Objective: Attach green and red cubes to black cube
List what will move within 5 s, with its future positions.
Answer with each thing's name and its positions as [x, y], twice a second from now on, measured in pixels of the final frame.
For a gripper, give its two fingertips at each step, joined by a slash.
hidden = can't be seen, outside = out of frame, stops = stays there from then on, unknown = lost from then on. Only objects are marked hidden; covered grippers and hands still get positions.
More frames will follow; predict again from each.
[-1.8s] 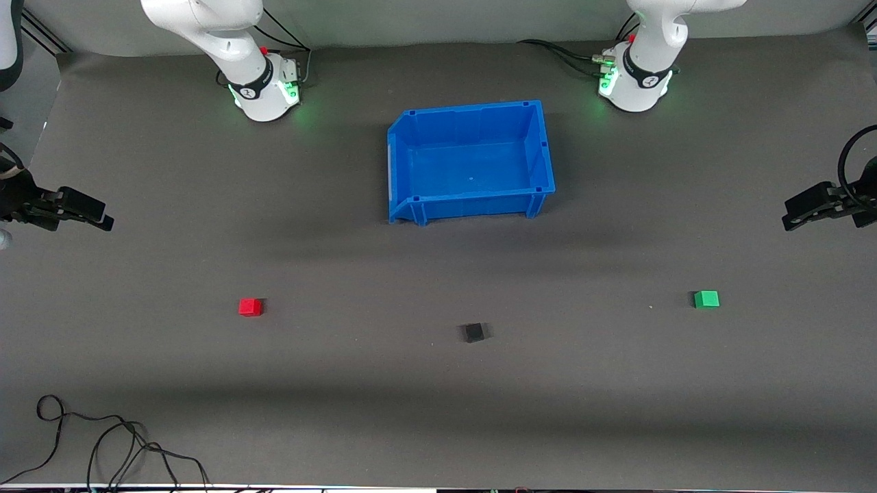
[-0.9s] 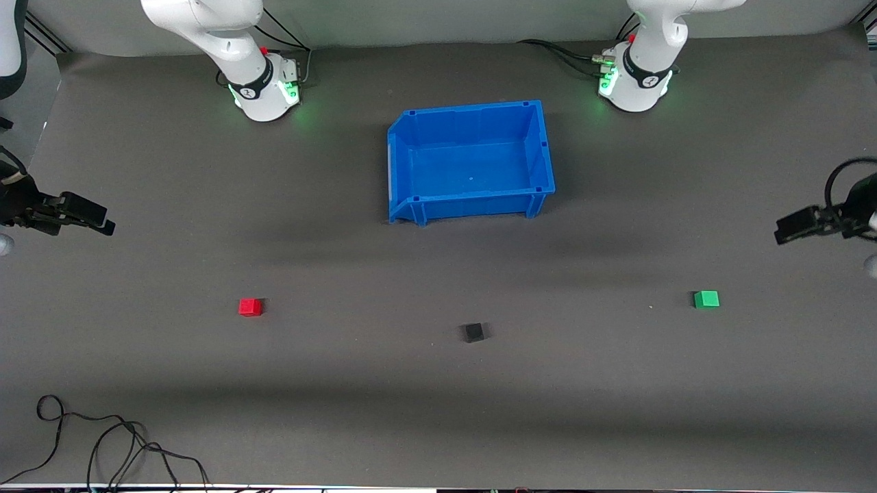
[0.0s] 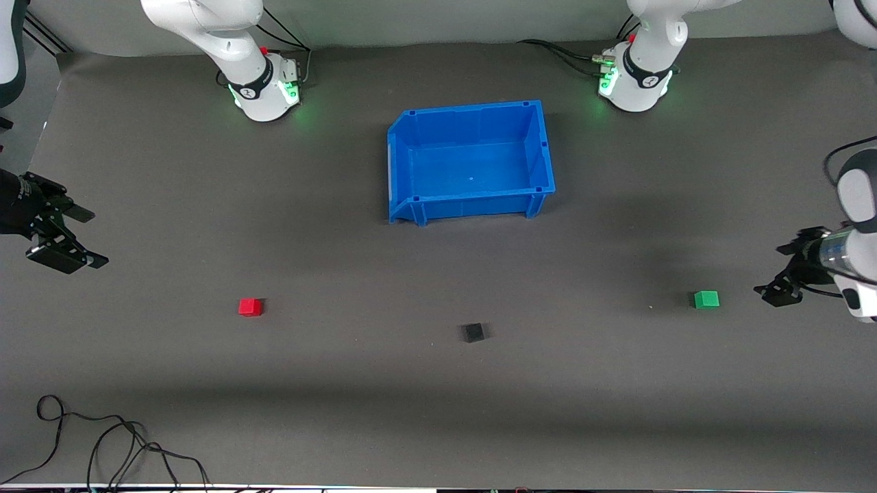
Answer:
red cube: [249, 307] [249, 307] [249, 307] [249, 307] [249, 307] [249, 307] [249, 307] [249, 307] [249, 310] [268, 315] [297, 323]
green cube: [706, 299] [706, 299] [706, 299] [706, 299] [706, 299] [706, 299] [710, 297] [729, 308] [707, 311] [665, 319] [612, 330]
robot's left gripper: [759, 289]/[781, 252] [746, 302]/[748, 263] [714, 314]/[709, 277] [725, 317]/[718, 283] [716, 319]/[711, 286] [712, 313]/[709, 288] [714, 306]/[713, 290] [734, 316]/[731, 300] [715, 320]/[711, 304] [685, 330]/[681, 314] [625, 339]/[621, 322]
robot's right gripper: [91, 221]/[104, 262] [107, 221]/[107, 269] [112, 226]/[98, 276] [155, 239]/[150, 285] [197, 274]/[194, 315] [224, 284]/[223, 320] [234, 293]/[231, 329] [244, 293]/[241, 328] [249, 301]/[247, 321] [246, 312]/[245, 327] [282, 323]/[281, 340]

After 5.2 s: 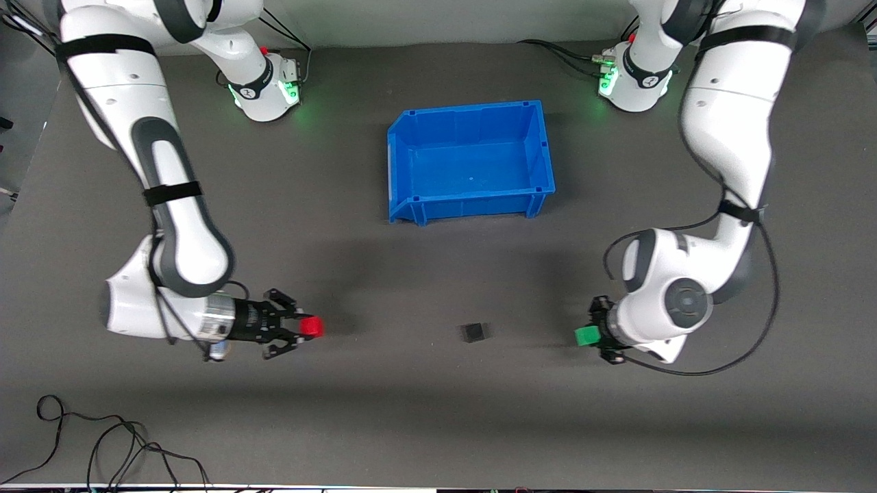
red cube: [311, 326] [353, 327] [395, 329] [437, 330] [449, 330] stops
green cube: [588, 336] [561, 335] [534, 334] [508, 333] [495, 330] [491, 331] [489, 330] [488, 331] [483, 336] stops
robot's left gripper: [593, 344]/[589, 327] [550, 340]/[545, 324] [525, 338]/[523, 322] [515, 343]/[513, 328] [503, 340]/[501, 324] [499, 341]/[496, 326] [496, 340]/[494, 325] [497, 342]/[495, 326] [499, 355]/[495, 318] [544, 370]/[537, 329] [639, 365]/[644, 320]
robot's right gripper: [311, 320]/[311, 336] [367, 323]/[368, 339] [414, 329]/[413, 345] [439, 324]/[437, 340] [448, 325]/[447, 340] [452, 323]/[451, 339] [455, 324]/[455, 339] [455, 325]/[455, 340] [454, 318]/[452, 347] [454, 317]/[451, 353] [408, 330]/[409, 370]

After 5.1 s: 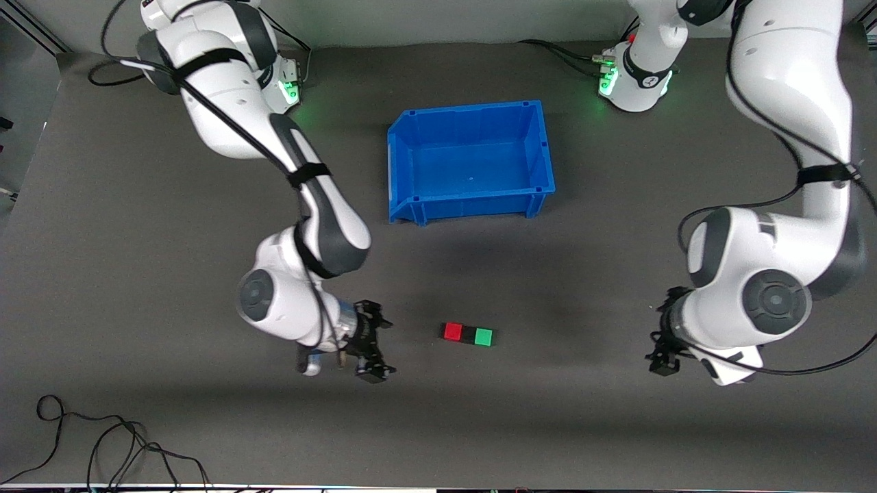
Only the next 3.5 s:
robot's left gripper: [650, 357]/[660, 314] [704, 321]/[741, 291] [772, 272]/[825, 264] [784, 219]/[844, 214] [784, 189]/[848, 184] [777, 190]/[840, 187] [767, 195]/[829, 192] [764, 192]/[825, 190]
robot's right gripper: [390, 329]/[393, 370] [270, 304]/[284, 346] [166, 260]/[193, 292] [79, 235]/[117, 252] [50, 232]/[99, 234] [51, 233]/[102, 231] [54, 233]/[105, 229] [58, 230]/[110, 226]

